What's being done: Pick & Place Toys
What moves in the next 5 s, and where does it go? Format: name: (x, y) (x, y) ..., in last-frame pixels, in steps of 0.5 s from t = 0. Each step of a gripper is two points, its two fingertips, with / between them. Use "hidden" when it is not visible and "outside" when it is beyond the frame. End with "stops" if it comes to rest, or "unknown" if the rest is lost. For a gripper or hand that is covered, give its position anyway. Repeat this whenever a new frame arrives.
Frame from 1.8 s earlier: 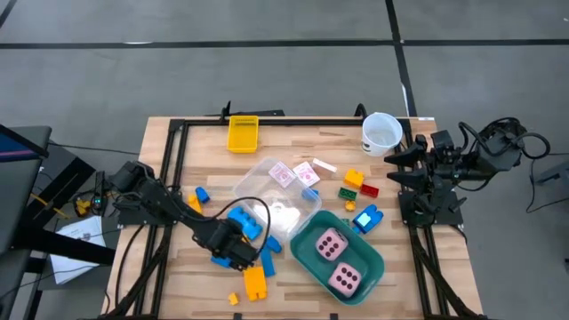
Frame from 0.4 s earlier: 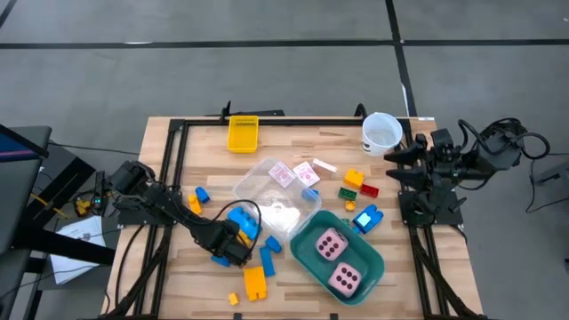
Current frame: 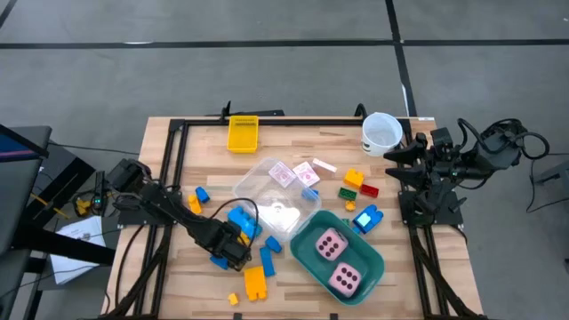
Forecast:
blue toy car block: (222, 259) (226, 251) (250, 237) (277, 197) (289, 183) (291, 186) (282, 200) (278, 205) (278, 205) (278, 208) (278, 210)
robot's left gripper: (218, 250)/(231, 260) (219, 251)/(227, 263) (249, 237)/(254, 248) (284, 194)/(288, 203) (287, 167)/(296, 176) (284, 187)/(297, 198) (274, 196)/(287, 207) (274, 198)/(286, 208) (272, 198)/(285, 208) (272, 202)/(284, 212) (272, 201)/(286, 213)

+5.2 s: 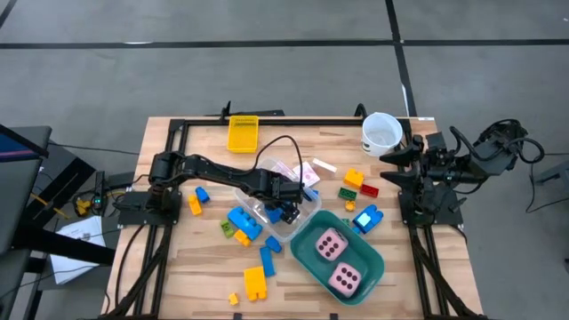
robot's left gripper: (271, 201)/(286, 213) (274, 198)/(289, 210) (288, 181)/(295, 201) (241, 199)/(247, 222) (183, 211)/(205, 217) (182, 212)/(201, 212) (184, 210)/(202, 208) (185, 204)/(202, 199) (186, 201)/(202, 195) (187, 200)/(200, 195) (190, 199)/(197, 196)

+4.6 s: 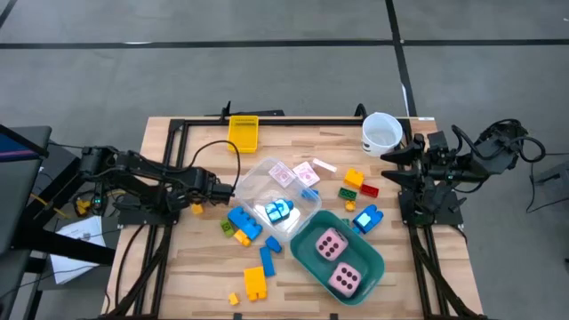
yellow curved block: (196, 204) (197, 204) (198, 206) (200, 217) (208, 229) (243, 241) (272, 233) (299, 209) (302, 199) (281, 202) (274, 199)
robot's left gripper: (188, 200)/(199, 196) (191, 199)/(197, 196) (191, 199)/(197, 197) (191, 209)/(197, 208) (202, 220)/(208, 219) (236, 237)/(241, 236) (261, 225)/(263, 225) (297, 196)/(299, 197) (289, 185)/(294, 187) (279, 194)/(285, 196) (275, 194)/(281, 196)

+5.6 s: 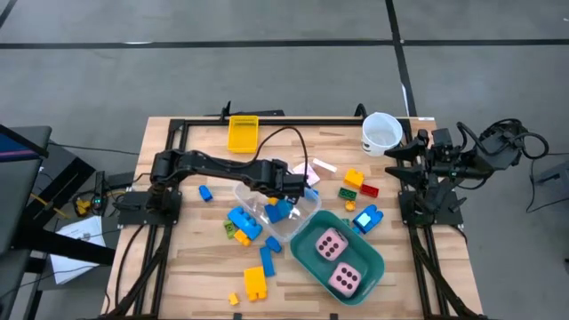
robot's left gripper: (273, 186)/(278, 188) (271, 187)/(281, 191) (276, 181)/(288, 186) (268, 170)/(277, 180) (242, 184)/(251, 192) (215, 220)/(225, 226) (203, 225)/(214, 222) (196, 201)/(204, 197) (195, 189)/(201, 185) (199, 200)/(212, 192) (198, 200)/(210, 192)

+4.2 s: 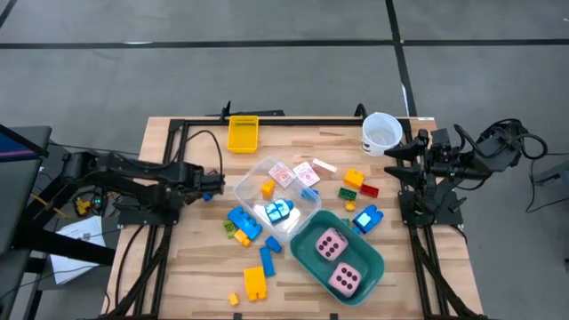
small blue block: (205, 193) hidden hidden hidden hidden (219, 148) (230, 123) (265, 112) (298, 119) hidden hidden
robot's left gripper: (197, 196)/(205, 191) (198, 201)/(211, 192) (198, 199)/(209, 192) (200, 197)/(207, 193) (208, 196)/(213, 192) (221, 165)/(225, 161) (233, 122)/(233, 120) (271, 118)/(273, 120) (303, 122)/(306, 126) (309, 162)/(314, 166) (285, 207)/(290, 212)

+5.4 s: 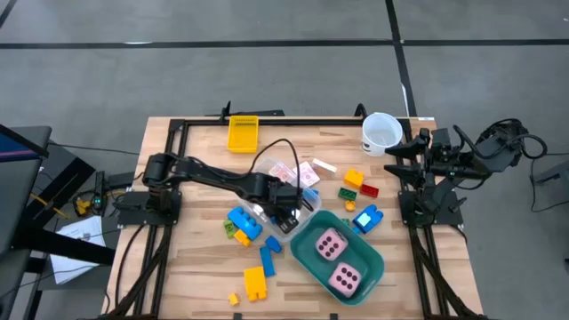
robot's left gripper: (279, 212)/(284, 218) (284, 212)/(289, 218) (283, 211)/(290, 219) (288, 206)/(296, 216) (285, 188)/(290, 200) (260, 174)/(262, 187) (247, 205)/(250, 217) (224, 276)/(227, 285) outside (230, 313)/outside (246, 299)/(236, 313)

